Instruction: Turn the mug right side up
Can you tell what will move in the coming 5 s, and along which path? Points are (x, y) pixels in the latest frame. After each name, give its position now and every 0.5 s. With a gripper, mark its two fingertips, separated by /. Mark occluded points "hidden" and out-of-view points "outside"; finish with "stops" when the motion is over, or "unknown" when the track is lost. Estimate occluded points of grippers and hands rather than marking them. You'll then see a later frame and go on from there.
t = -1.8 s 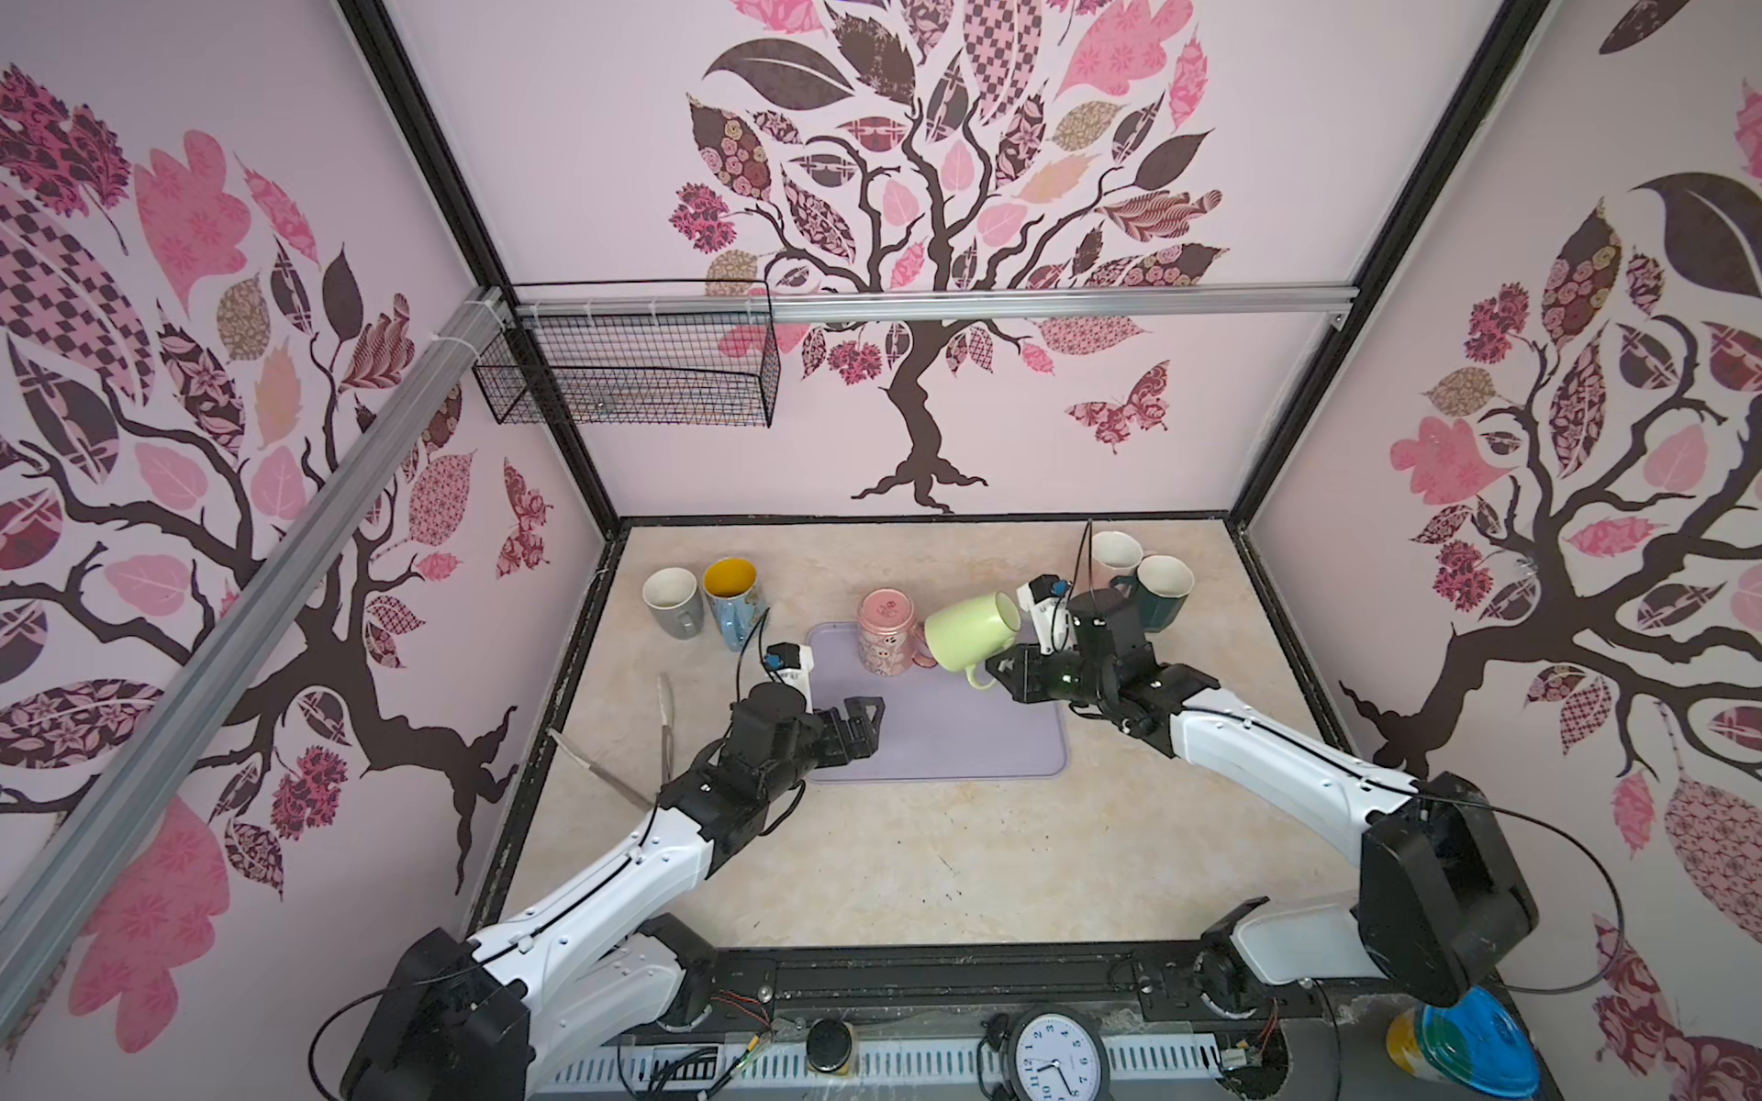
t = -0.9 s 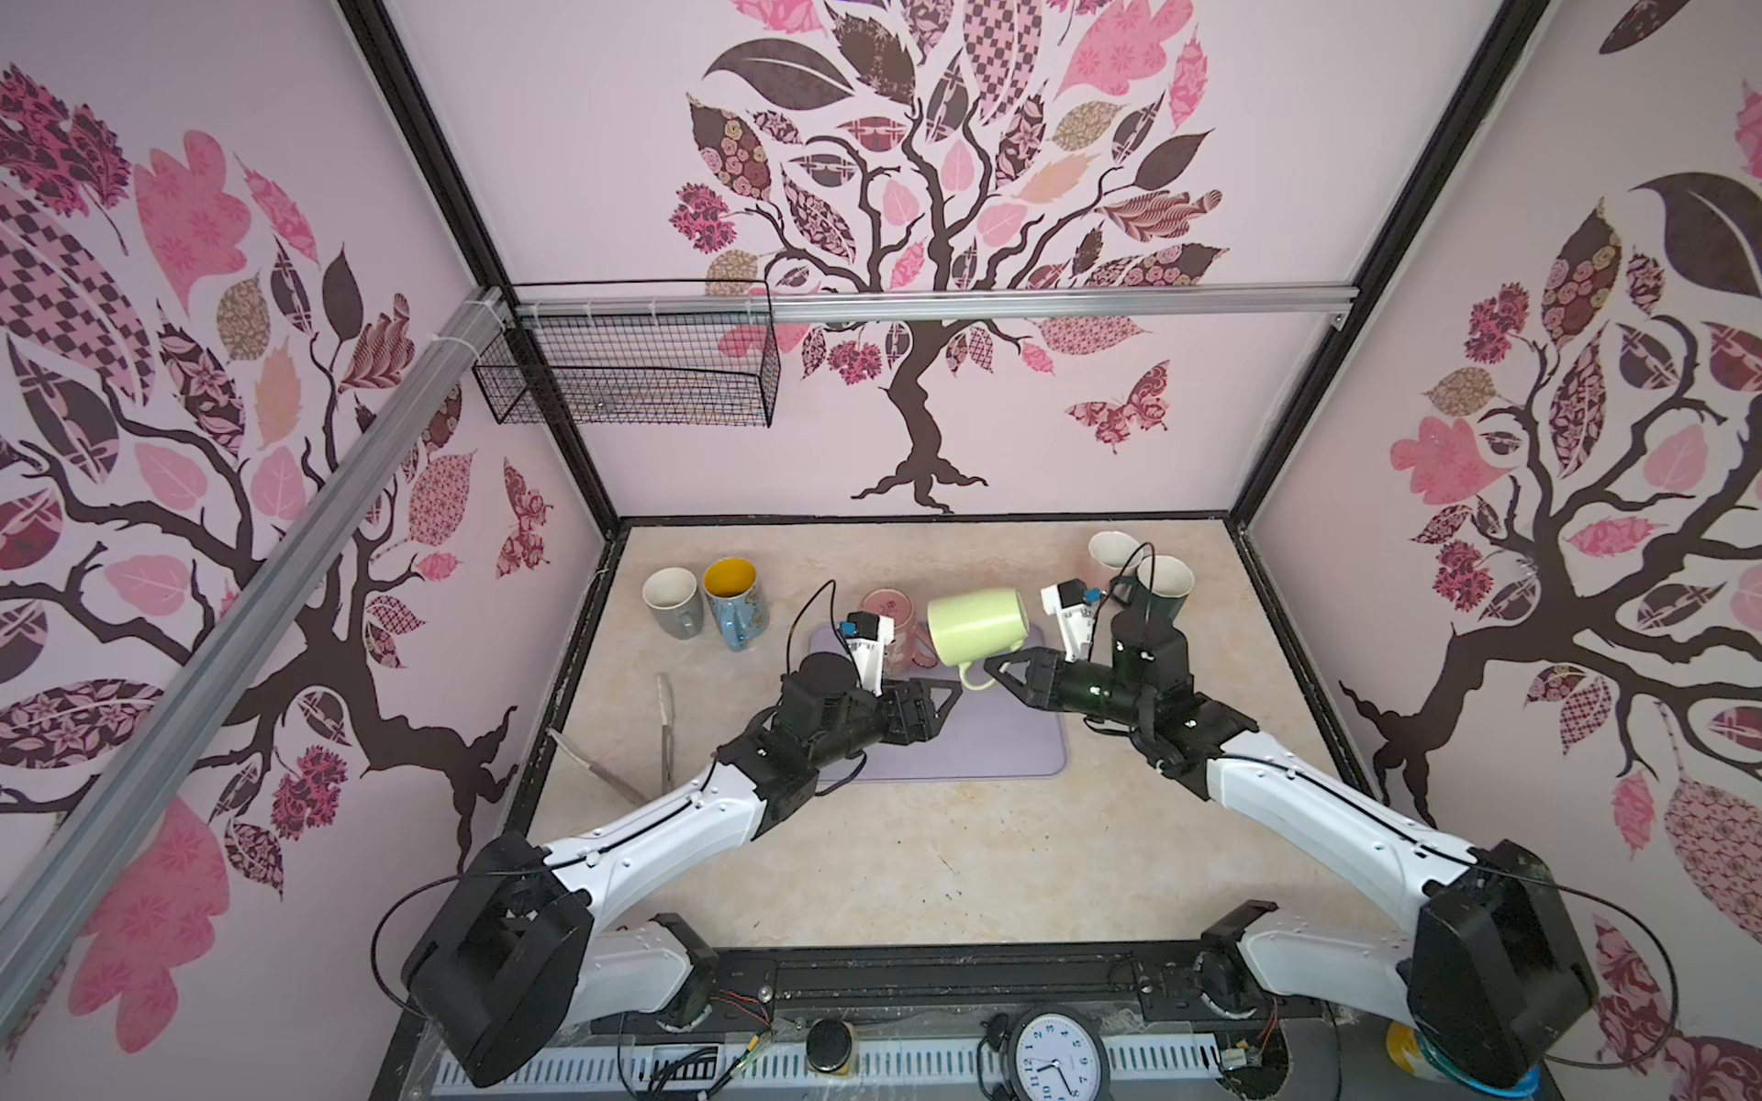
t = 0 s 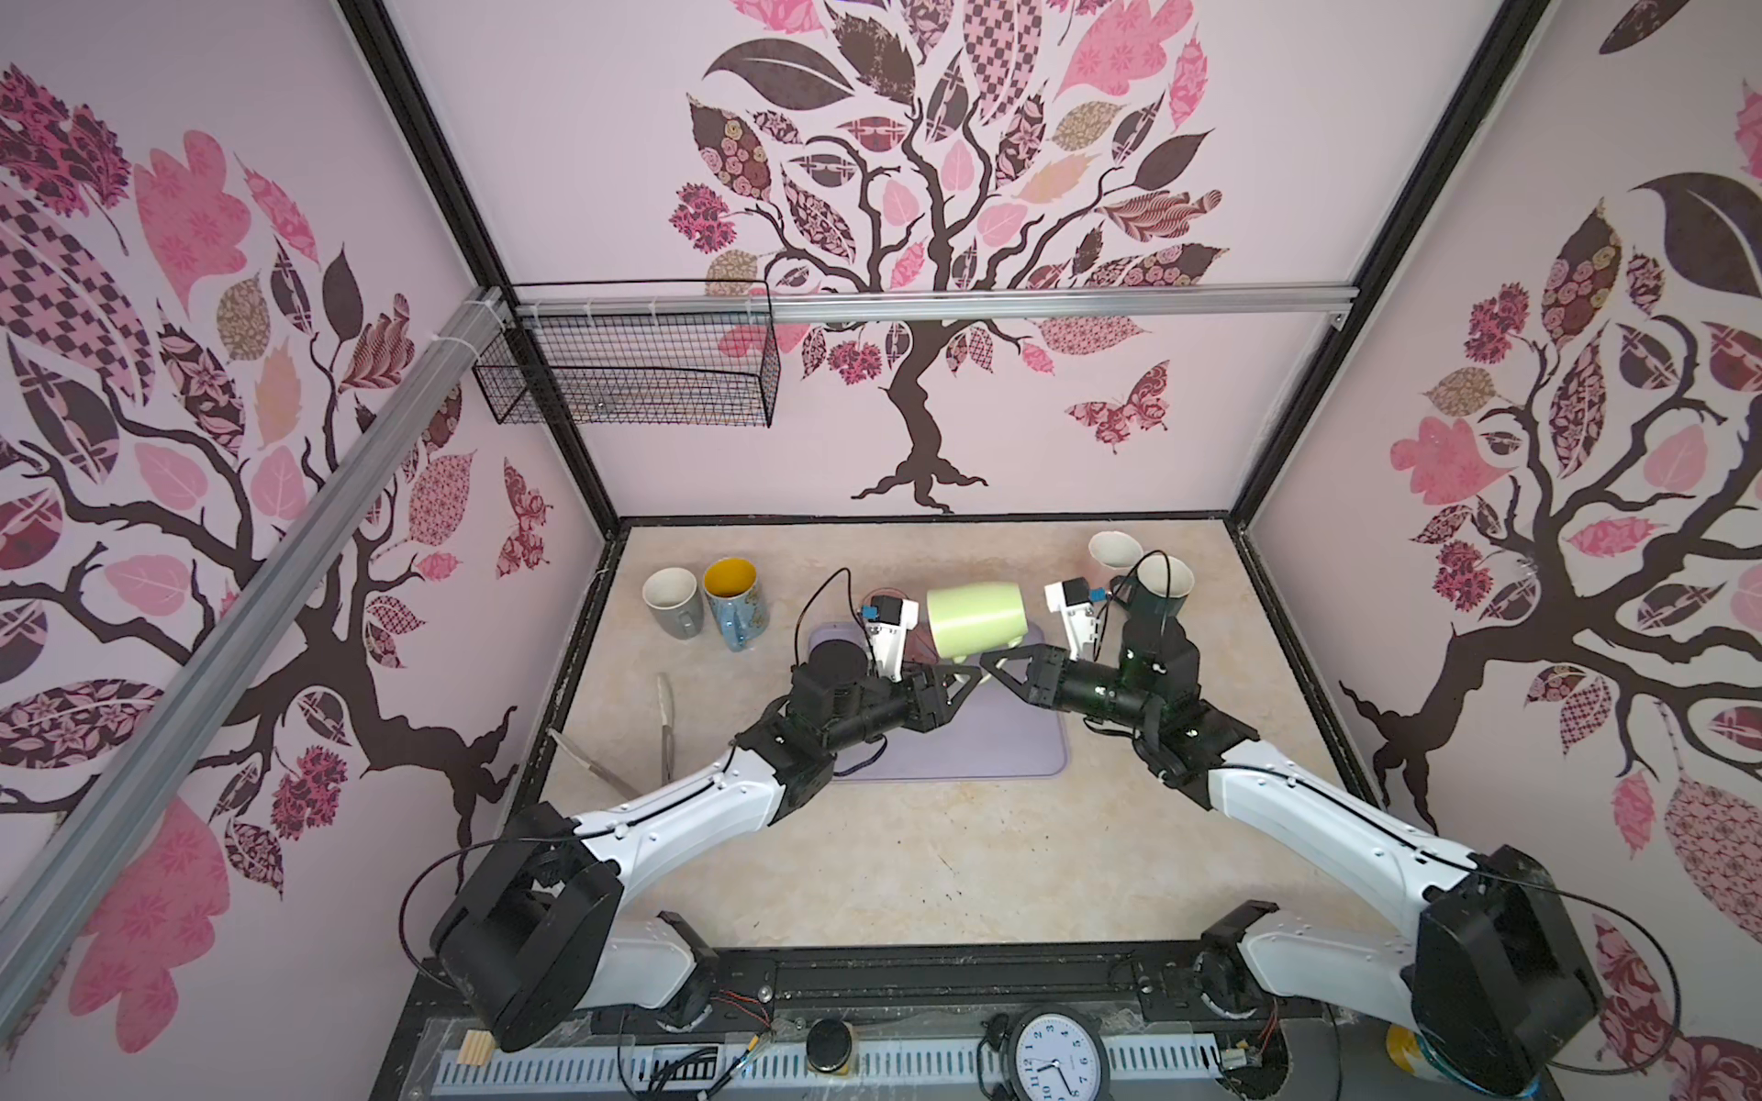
light green mug: (975, 622) (980, 614) (980, 611) (980, 610) (980, 609) (981, 607) (981, 604) (967, 614) (943, 627) (911, 622) (843, 607)
robot's left gripper: (958, 672)/(981, 675) (970, 664)/(985, 666) (969, 661)/(982, 662) (969, 662)/(980, 663) (970, 654)/(976, 654) (969, 653)/(976, 654) (970, 648)/(976, 649) (954, 655)/(961, 655) (934, 670)/(942, 670) (908, 659)/(916, 659) (845, 646)/(853, 645)
robot's right gripper: (983, 658)/(987, 659) (983, 652)/(987, 653) (981, 648)/(985, 650) (980, 653)/(983, 654) (977, 649)/(980, 650) (977, 649)/(980, 650) (972, 649)/(978, 650) (969, 661)/(980, 663) (970, 658)/(988, 657) (988, 655)/(1016, 650) (1011, 670)/(1045, 662)

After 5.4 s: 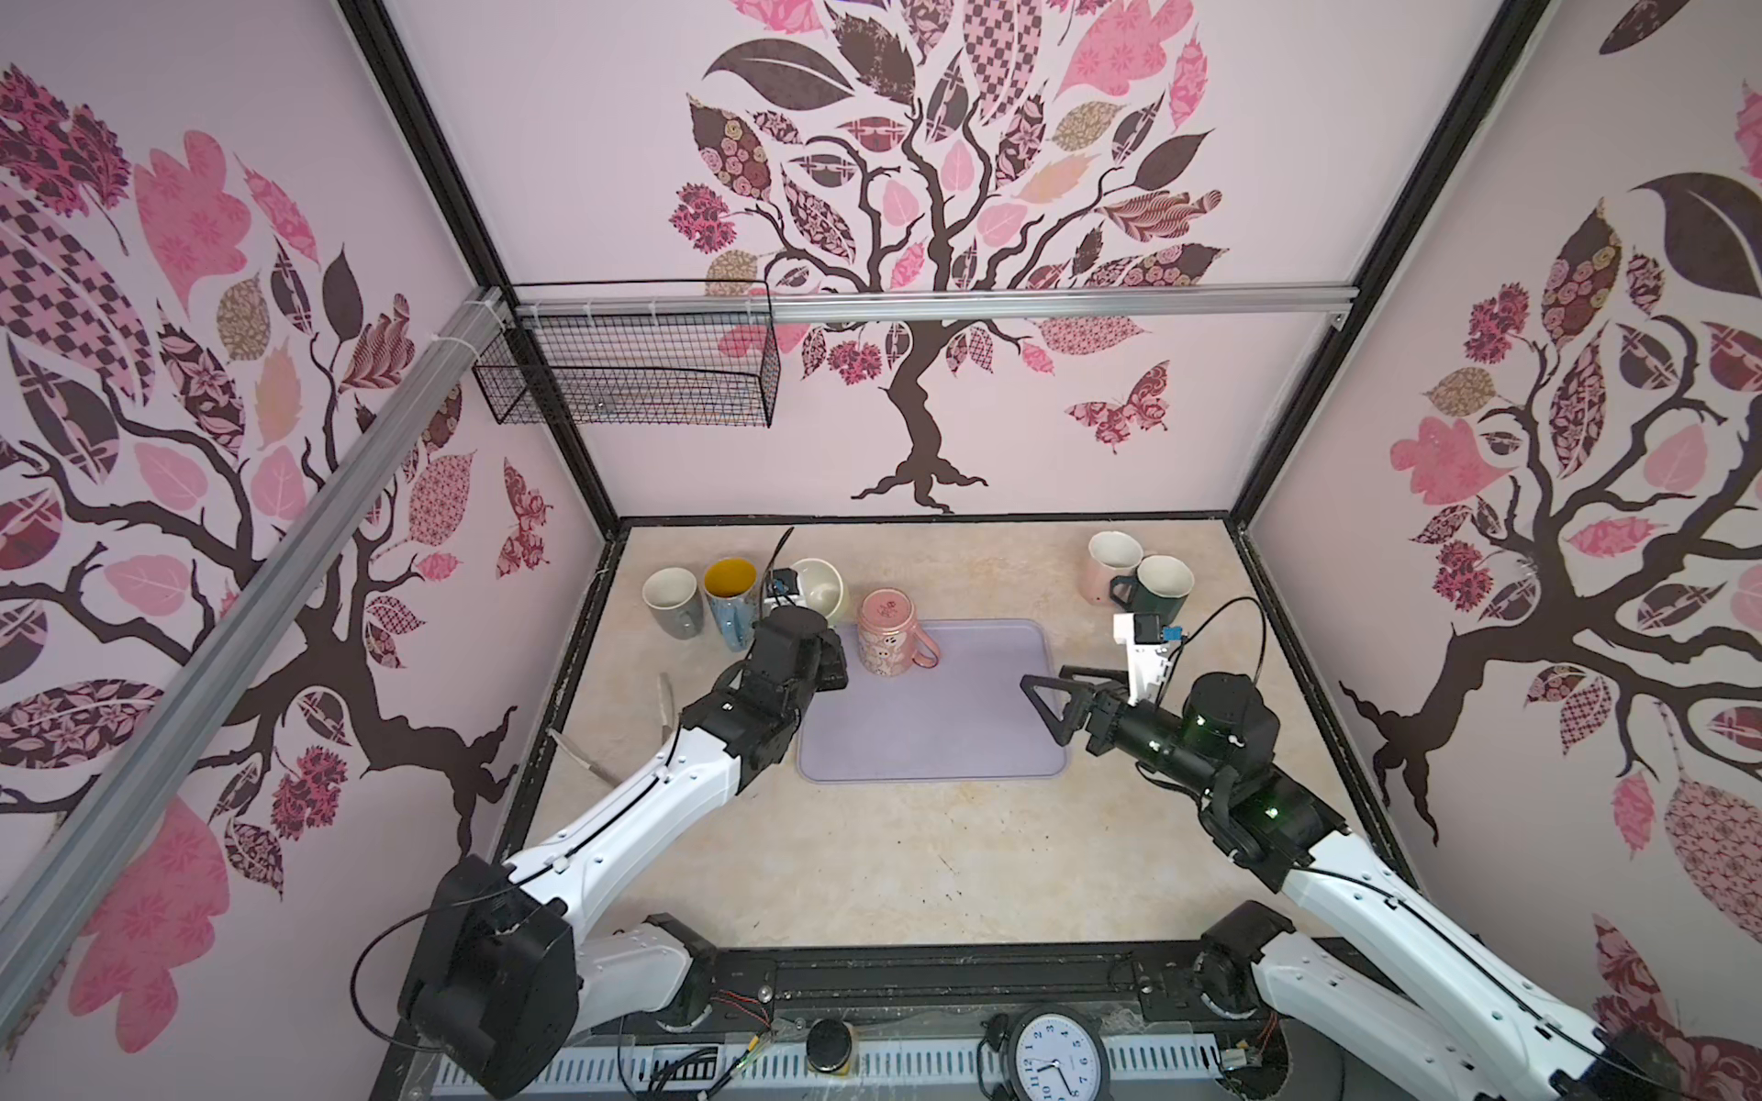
robot's left gripper: (814, 633)/(824, 632) (803, 616)/(811, 615) (789, 598)/(797, 597) (794, 600)/(802, 600) (781, 588)/(817, 583) (820, 582)/(863, 572) (892, 656)/(929, 638) (908, 656)/(945, 633) (904, 648)/(940, 627) (891, 651)/(924, 634) (868, 667)/(892, 656)
robot's right gripper: (1022, 682)/(1059, 672) (1022, 691)/(1058, 682) (1014, 699)/(1052, 692) (1008, 703)/(1047, 696) (1007, 704)/(1046, 697) (1008, 702)/(1049, 698) (1027, 710)/(1067, 706) (1034, 727)/(1075, 722) (1037, 737)/(1079, 729) stops

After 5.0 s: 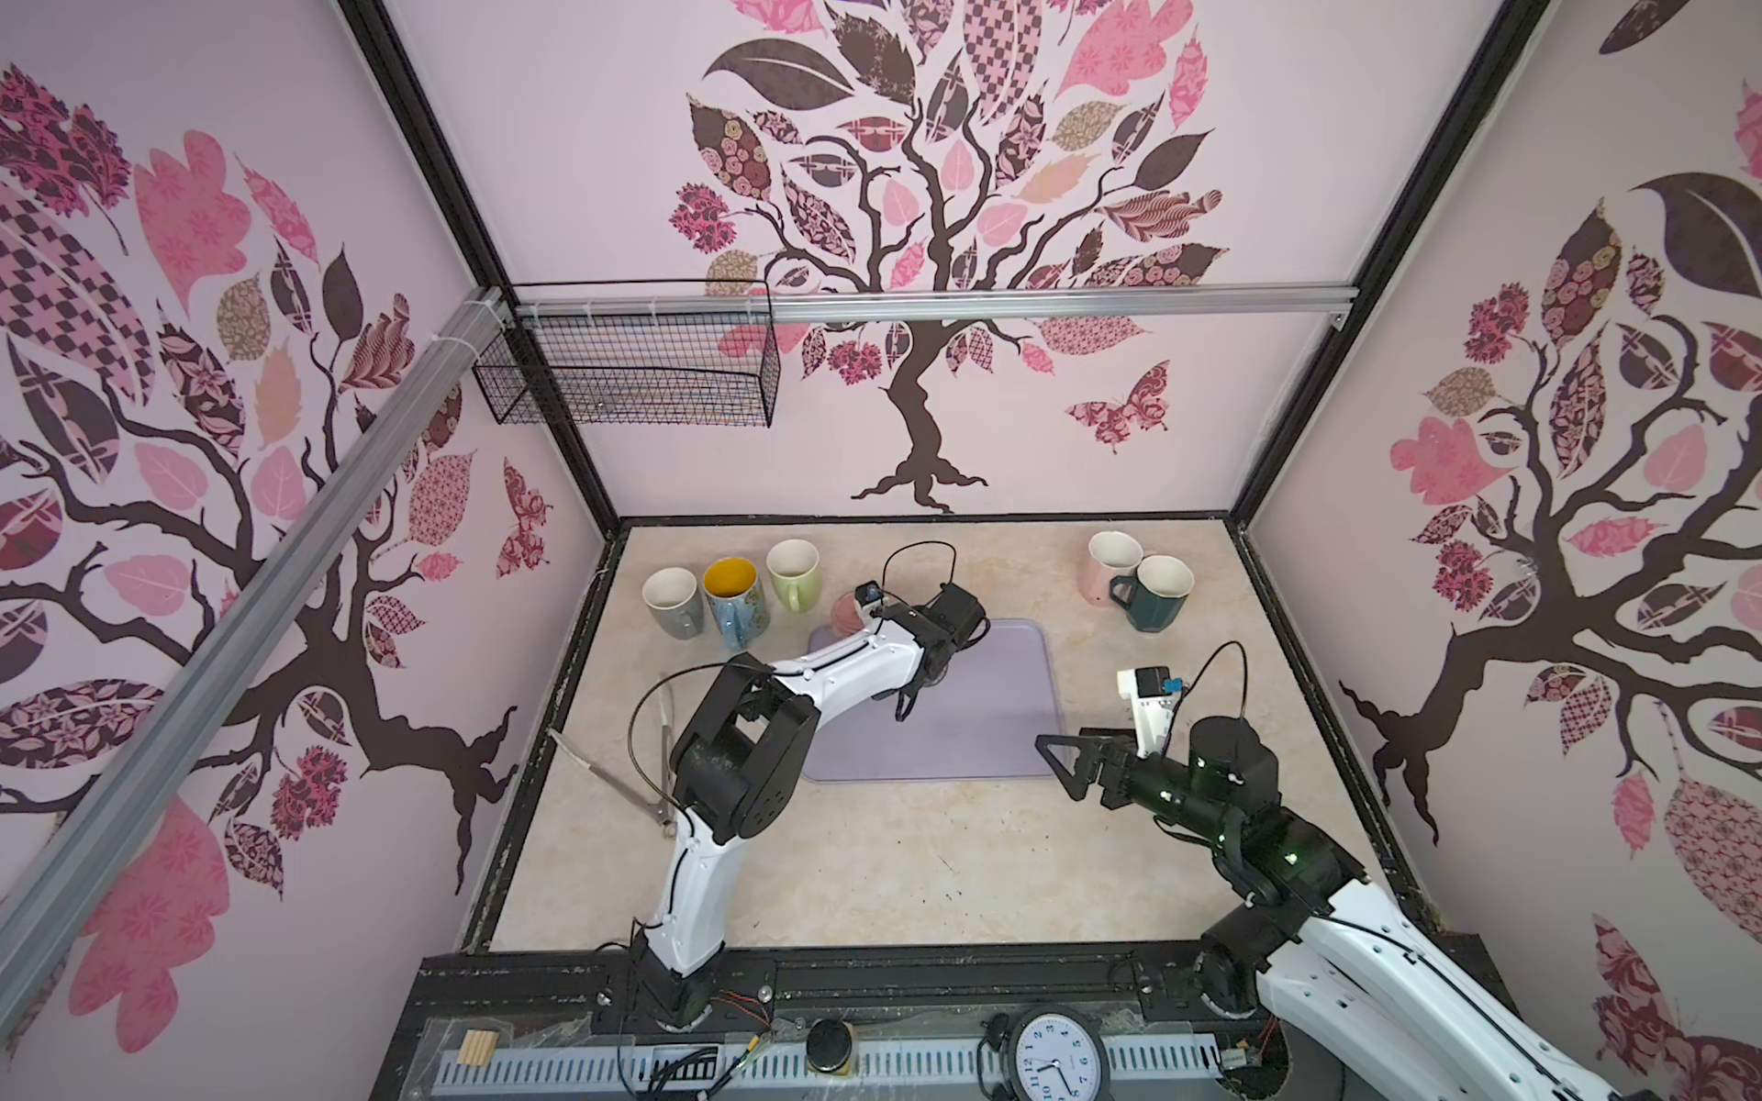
pink patterned mug: (862, 628) (854, 628) (854, 627) (864, 625) (884, 625) (911, 617) (933, 614) (938, 615) (938, 615) (945, 613) (935, 631)
robot's left gripper: (867, 668)/(890, 657) (859, 664)/(872, 658) (861, 663)/(871, 659) (871, 665)/(882, 662) (889, 662)/(900, 660) (913, 650)/(923, 647) (936, 642)/(945, 639) (935, 649)/(944, 645) (935, 646)/(944, 643) (952, 644)/(960, 640) (962, 649)/(967, 646)
robot's right gripper: (1036, 742)/(1078, 735) (1033, 743)/(1073, 737) (1030, 745)/(1071, 741) (1018, 746)/(1057, 747) (1008, 740)/(1043, 746) (1001, 733)/(1033, 740) (993, 724)/(1019, 728) (990, 715)/(1015, 720) (986, 711)/(1008, 721) (981, 702)/(995, 713) (974, 683)/(985, 693)

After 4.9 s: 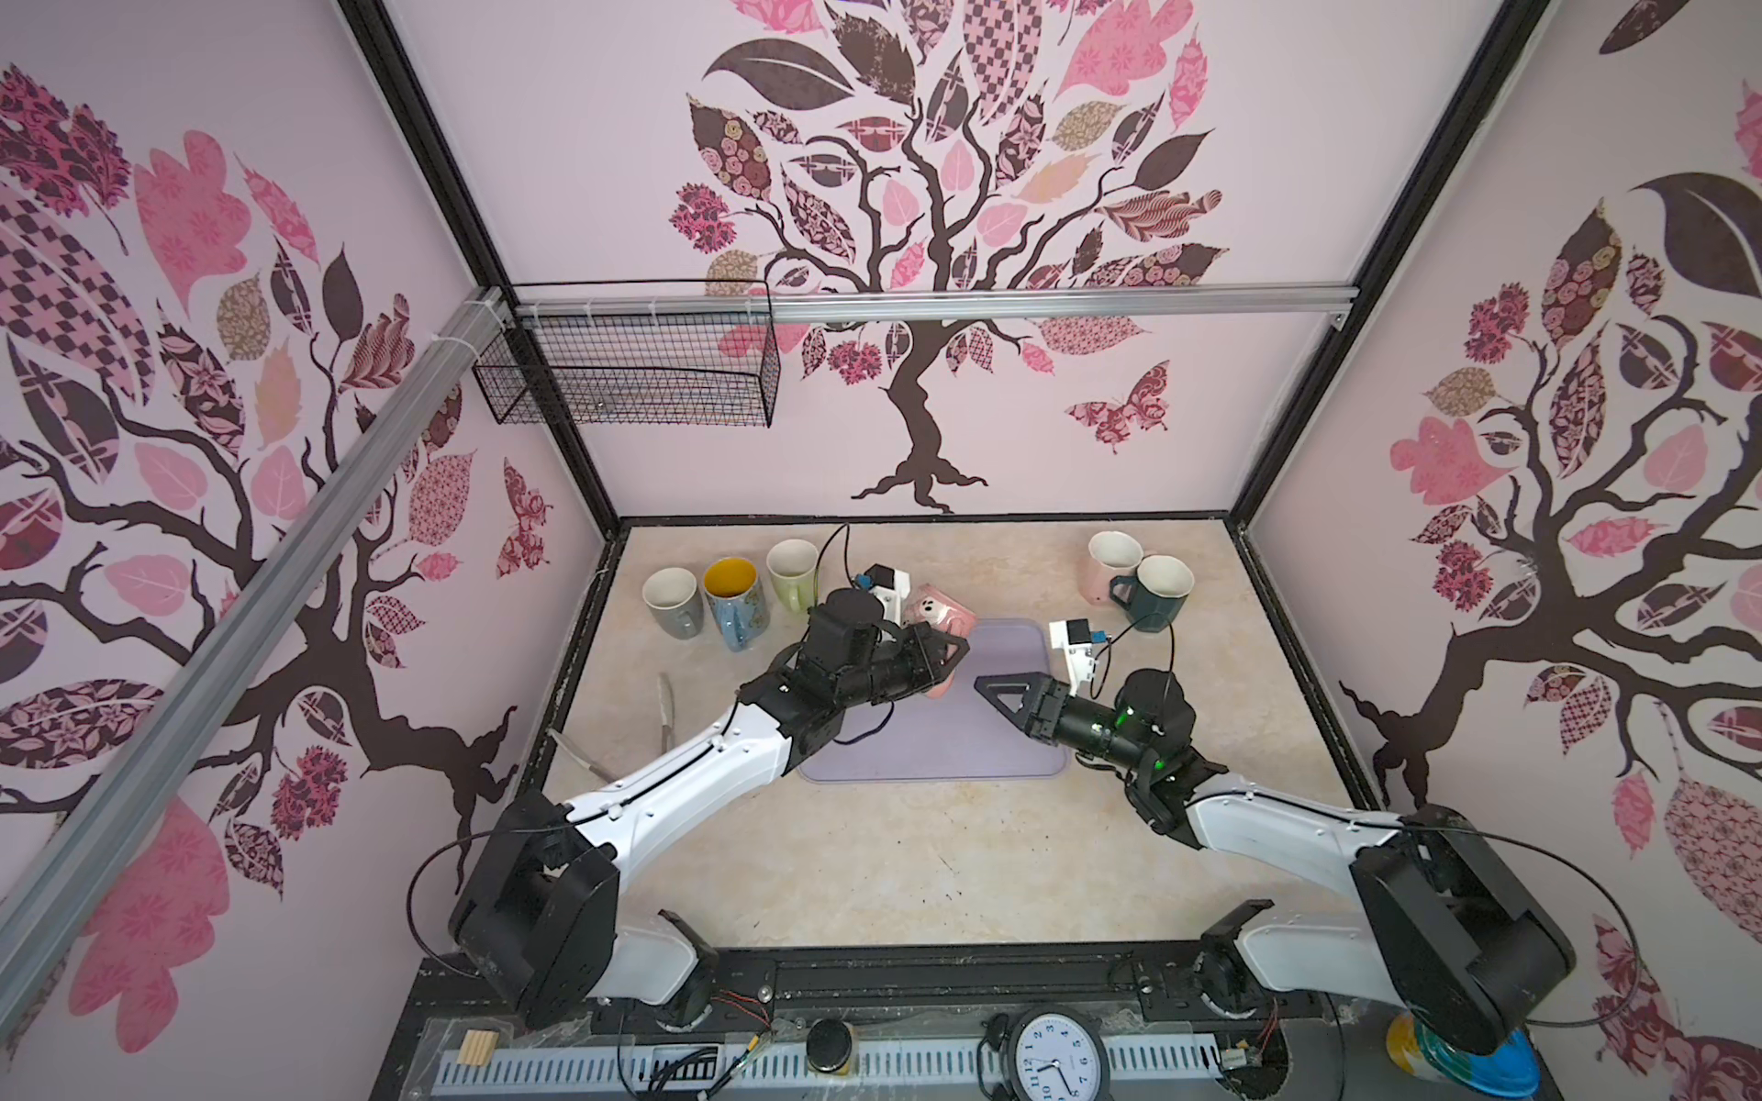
pink patterned mug: (936, 630) (933, 628) (948, 605) (969, 590) (972, 579) (962, 575) (956, 572) (959, 563) (969, 567) stops
robot's left gripper: (962, 648)/(967, 645) (951, 650)/(956, 649) (956, 640)/(960, 638) (993, 600)/(996, 598) (996, 578)/(998, 576) (985, 590)/(987, 587) (983, 588)/(985, 585) (981, 579)/(983, 577) (999, 584)/(1001, 582) (986, 597)/(987, 595) (988, 595)/(988, 592)
robot's right gripper: (975, 683)/(986, 693) (977, 692)/(994, 702) (983, 698)/(1001, 705) (978, 679)/(991, 685) (980, 645)/(986, 653) (985, 623)/(984, 632) (986, 620)/(981, 631) (985, 622)/(979, 633) (984, 613)/(976, 624) (987, 620)/(985, 629) (991, 619)/(993, 625)

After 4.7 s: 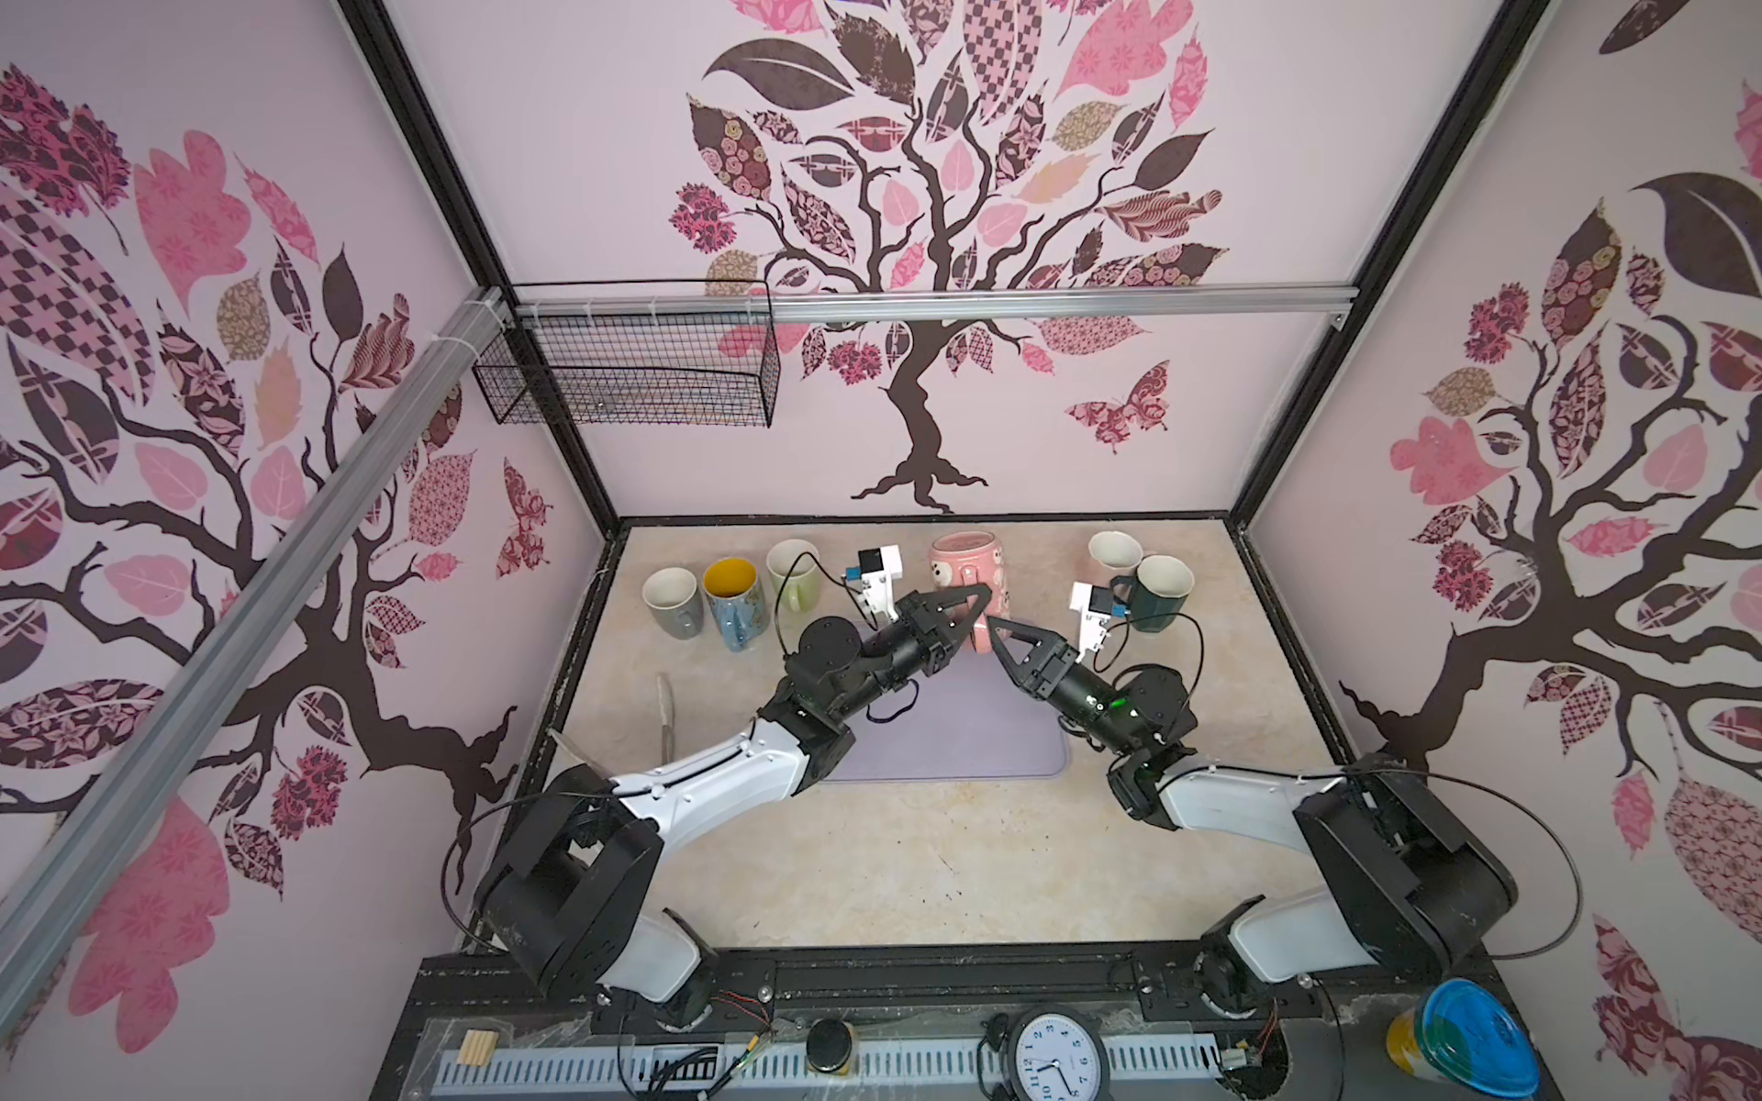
pink patterned mug: (969, 578) (974, 581) (993, 583) (1005, 578) (1021, 570) (1030, 578) (1037, 583) (1045, 588) (1047, 591) (1053, 599) (1078, 612)
robot's left gripper: (988, 594)/(989, 592) (991, 596)/(991, 594) (999, 601)/(999, 598) (1005, 599)/(1007, 596) (1013, 594)/(1015, 591) (1015, 600)/(1018, 596) (1017, 615)/(1021, 609) (1010, 629)/(1017, 622) (1008, 656)/(1037, 631) (987, 656)/(1029, 626) (939, 624)/(991, 606)
robot's right gripper: (988, 619)/(988, 626) (993, 618)/(996, 624) (1001, 612)/(1006, 616) (1012, 612)/(1017, 615) (1024, 609)/(1031, 610) (1028, 612)/(1037, 613) (1034, 610)/(1039, 608) (1028, 616)/(1032, 614) (1033, 610)/(1037, 609) (1034, 615)/(1039, 615) (1054, 621)/(1061, 622)

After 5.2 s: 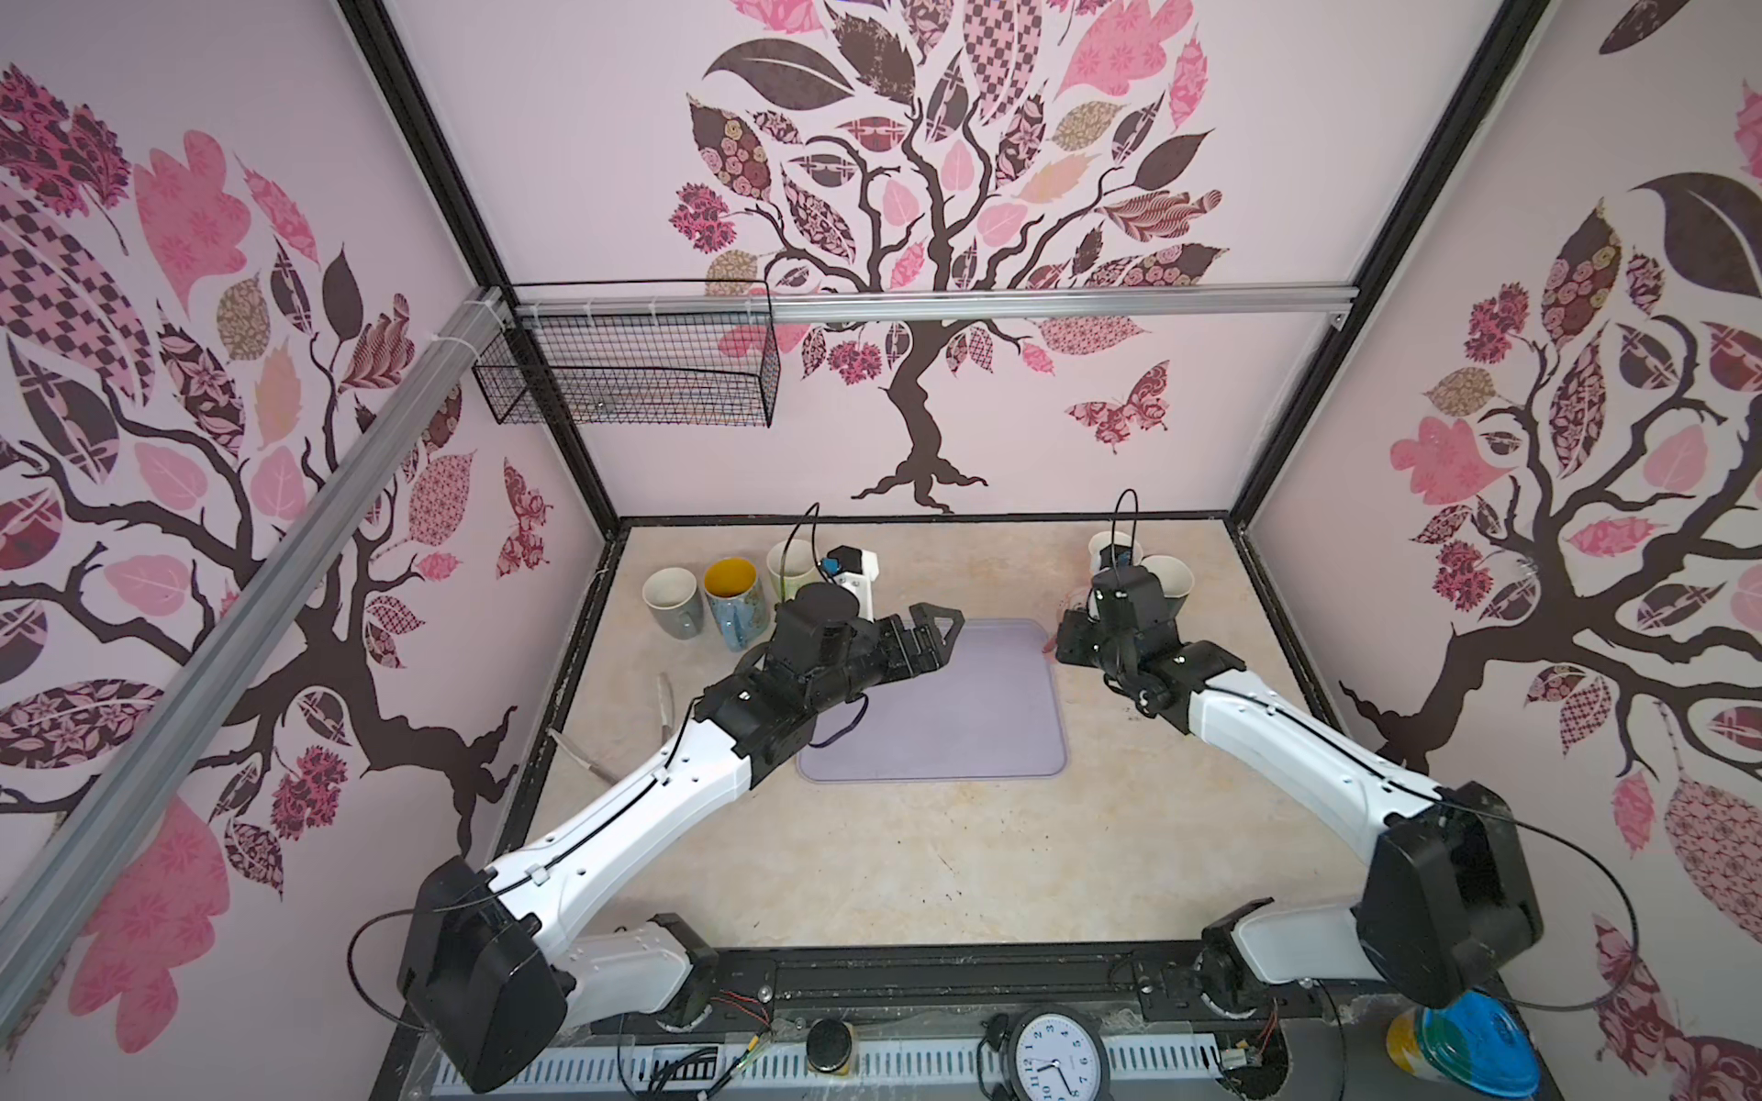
pink patterned mug: (1093, 622) (1086, 605) (1076, 593) stops
robot's left gripper: (905, 634)/(962, 619) (865, 652)/(924, 640) (847, 653)/(909, 643) (828, 651)/(894, 642) (702, 653)/(778, 636) (635, 676)/(705, 650) (631, 694)/(695, 669) (632, 673)/(699, 649) (653, 661)/(720, 645) stops
robot's right gripper: (1066, 622)/(1074, 623) (1065, 605)/(1072, 606) (1053, 586)/(1075, 587) (1037, 568)/(1099, 569) (1089, 618)/(1157, 622) (1138, 661)/(1210, 677) (1151, 644)/(1221, 663) (1145, 643)/(1215, 660) (1134, 655)/(1203, 667) stops

